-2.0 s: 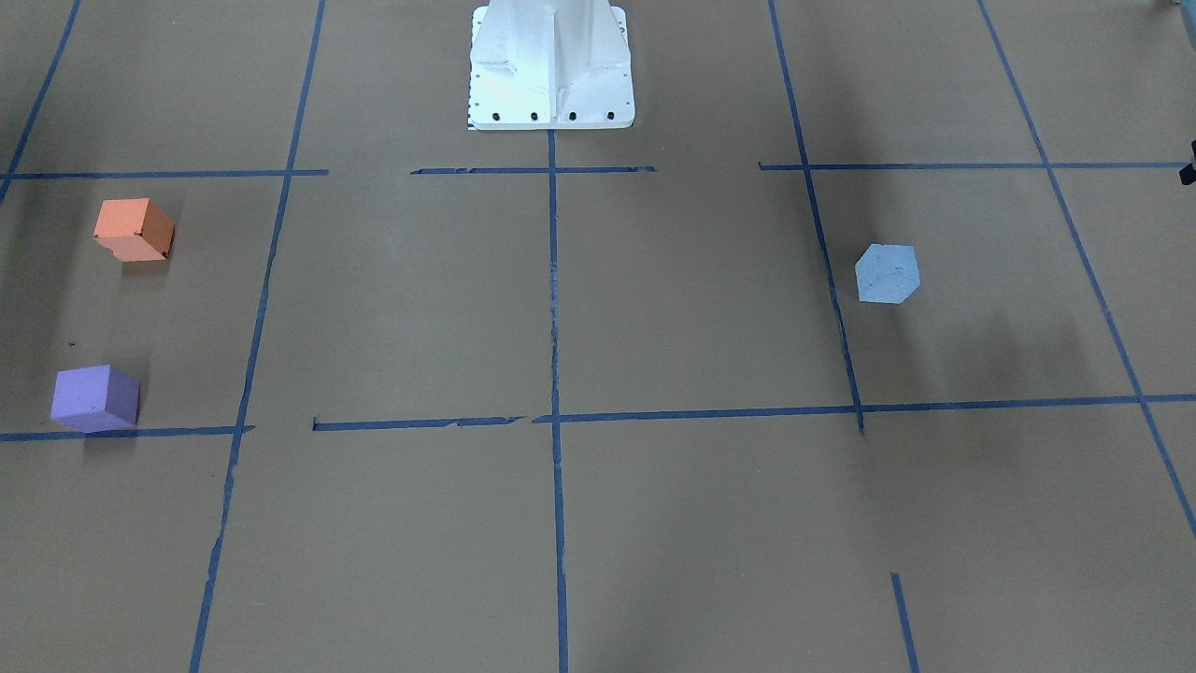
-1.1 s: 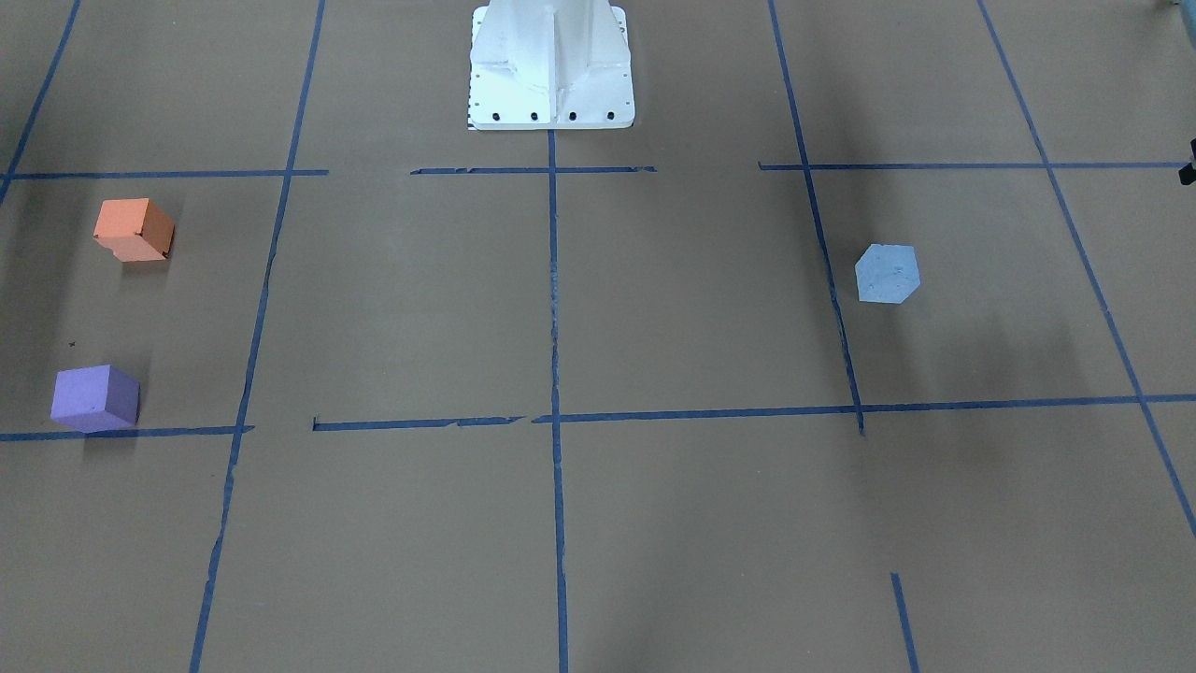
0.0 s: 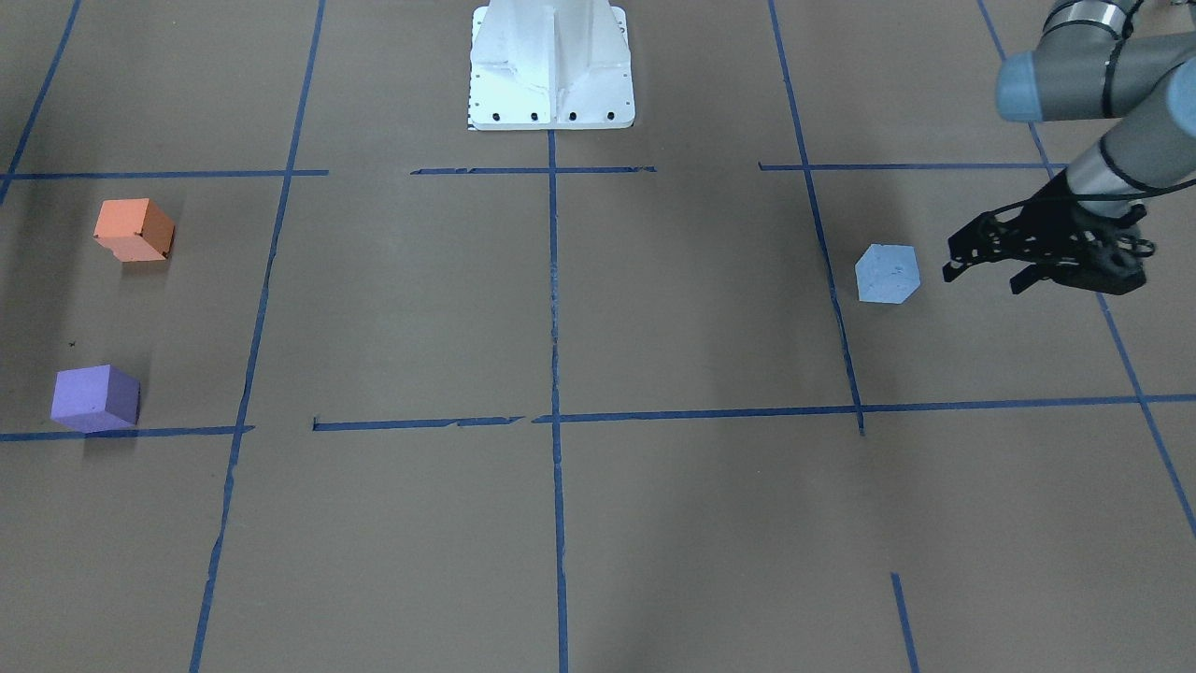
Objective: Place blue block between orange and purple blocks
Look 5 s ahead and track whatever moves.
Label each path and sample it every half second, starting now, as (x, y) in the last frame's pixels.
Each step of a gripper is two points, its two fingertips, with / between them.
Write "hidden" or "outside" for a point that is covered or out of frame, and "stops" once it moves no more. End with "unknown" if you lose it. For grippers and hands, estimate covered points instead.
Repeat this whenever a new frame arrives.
light blue block: (888, 273) (888, 273) (887, 273) (885, 274) (820, 279) (707, 286) (595, 293) (562, 296) stops
robot's left gripper: (1017, 288)/(952, 277) (932, 290)/(871, 286) (913, 283)/(854, 279) (904, 286)/(863, 284) (829, 282)/(786, 280) (671, 290)/(629, 288) (587, 308)/(548, 308) (587, 303)/(526, 304) (654, 298)/(581, 301) (873, 299)/(793, 298) (1125, 284)/(1039, 276)
robot's right gripper: outside outside outside outside outside outside outside outside outside (57, 285)/outside (348, 283)/(269, 298)

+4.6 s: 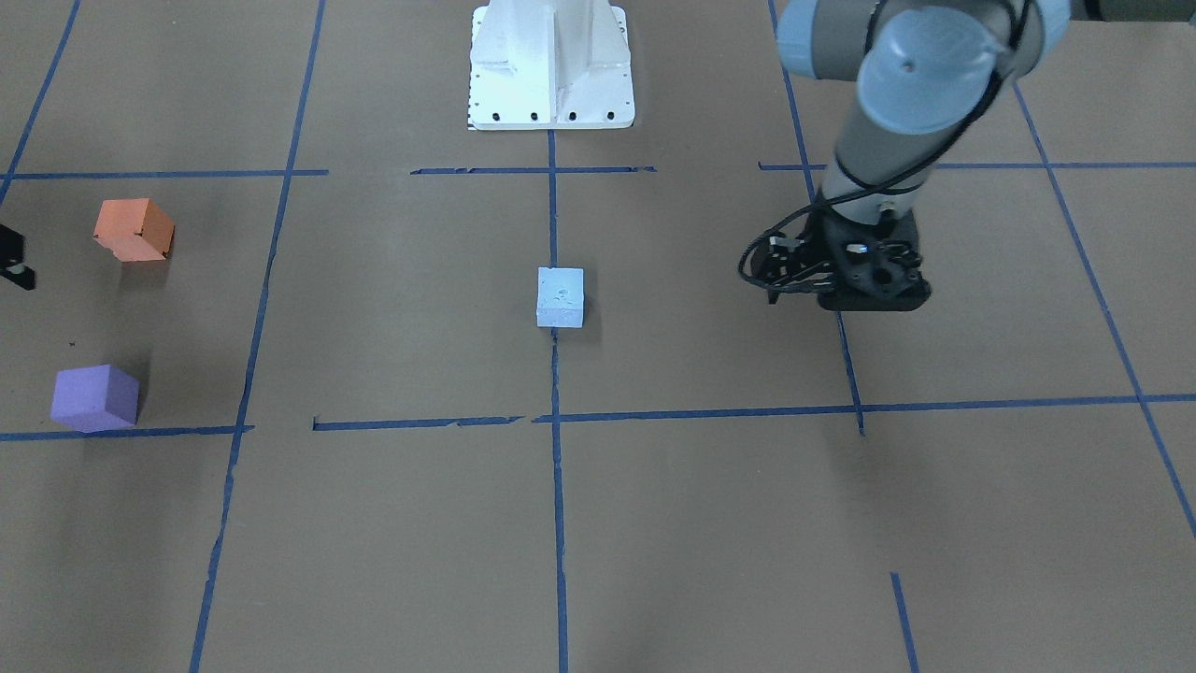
light blue block: (561, 297) (561, 297) (561, 297) (561, 297) (561, 297) (564, 298) (540, 304) (439, 320) (298, 320) (144, 308) (116, 299)
robot's left gripper: (906, 299)/(825, 296) (1158, 276)/(1072, 269) outside outside outside stops
robot's right gripper: (98, 290)/(10, 311) (378, 278)/(301, 292) (536, 257)/(465, 262) (599, 263)/(532, 262) (597, 281)/(533, 282) (597, 304)/(537, 307) (583, 309)/(542, 310) (478, 321)/(433, 322) (281, 333)/(231, 338) (176, 315)/(126, 320) (141, 305)/(94, 308)

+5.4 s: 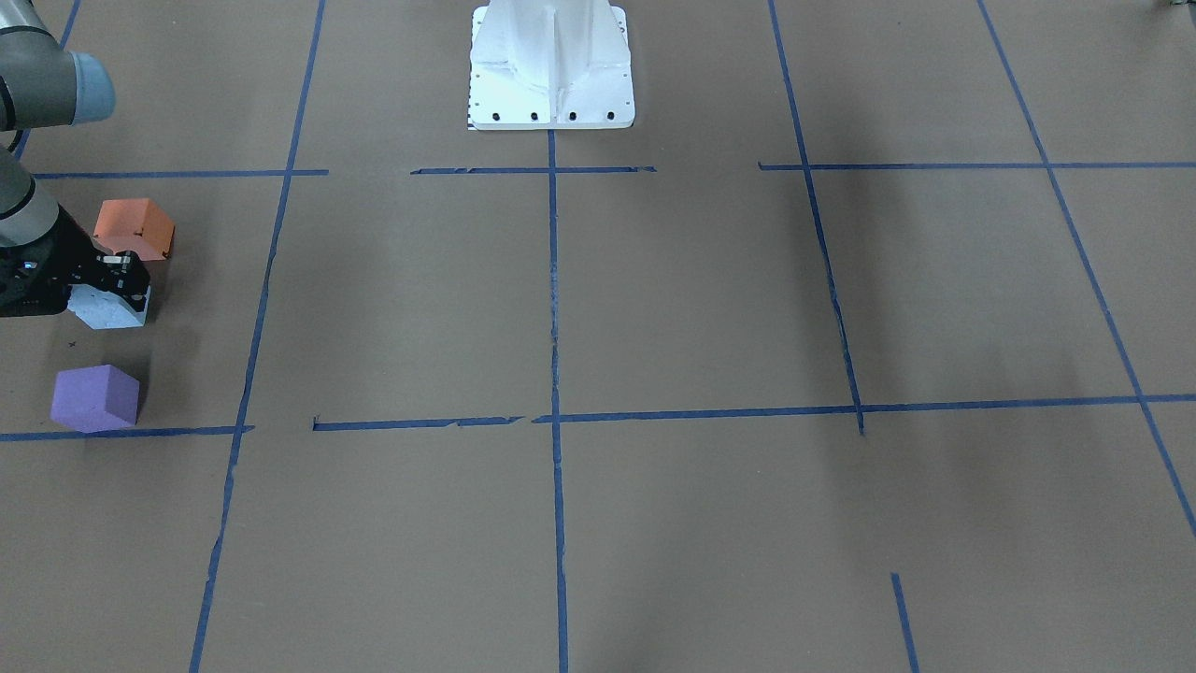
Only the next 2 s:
robot's right gripper: (142, 308)/(94, 311) (147, 297)/(77, 302) (49, 294)/outside outside outside

